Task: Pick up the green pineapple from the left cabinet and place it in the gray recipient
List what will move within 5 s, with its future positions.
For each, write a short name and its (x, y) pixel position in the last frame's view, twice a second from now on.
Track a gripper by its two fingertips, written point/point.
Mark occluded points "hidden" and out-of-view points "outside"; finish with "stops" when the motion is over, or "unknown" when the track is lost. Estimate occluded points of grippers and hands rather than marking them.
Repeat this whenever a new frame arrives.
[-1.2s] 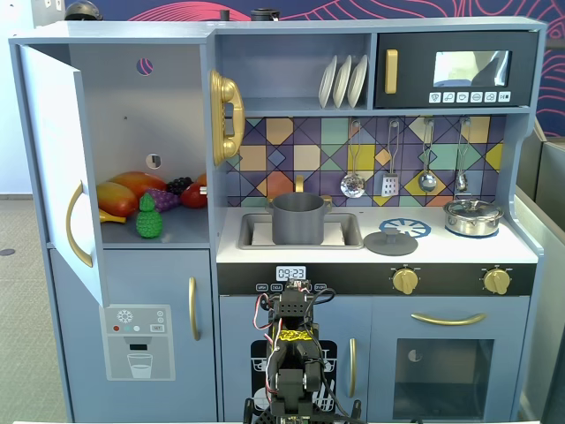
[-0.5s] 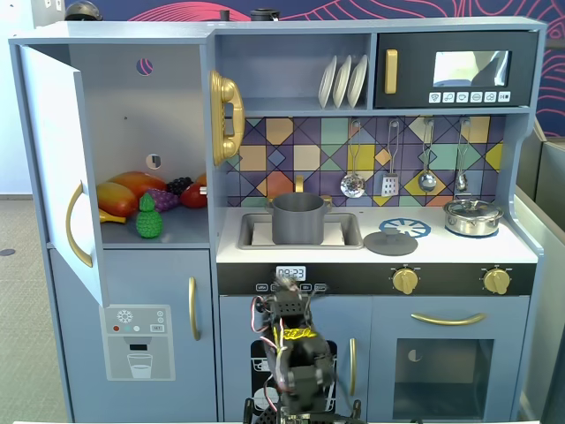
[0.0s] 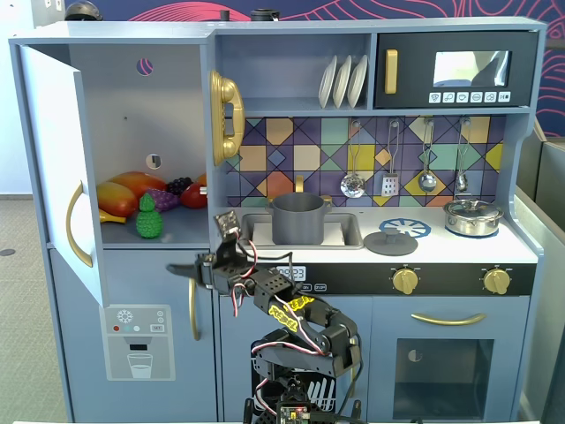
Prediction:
green toy pineapple: (149, 217) (149, 217) (149, 217) (149, 217) (150, 217) (151, 216) (200, 194) hidden hidden hidden hidden
black robot gripper: (166, 268)/(169, 266) (147, 249)/(156, 246) (133, 235)/(164, 223) (130, 230)/(165, 218) (133, 230)/(162, 218) (135, 230)/(160, 218) (210, 199)/(238, 192) (285, 181)/(310, 181) (284, 188)/(311, 188) (283, 196)/(312, 196) (282, 203)/(313, 203)

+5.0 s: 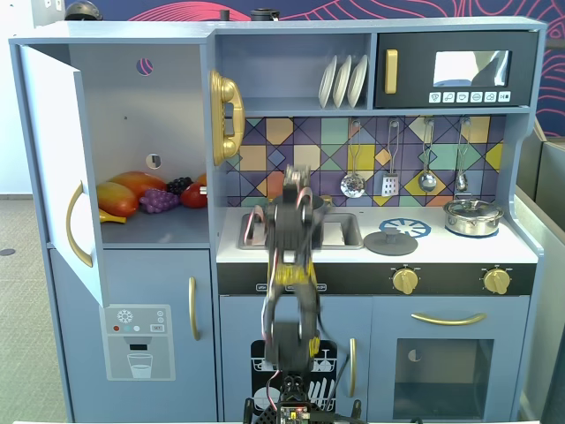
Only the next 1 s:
black robot gripper: (282, 203)/(313, 203) (287, 272)/(298, 272) (290, 296)/(295, 296)

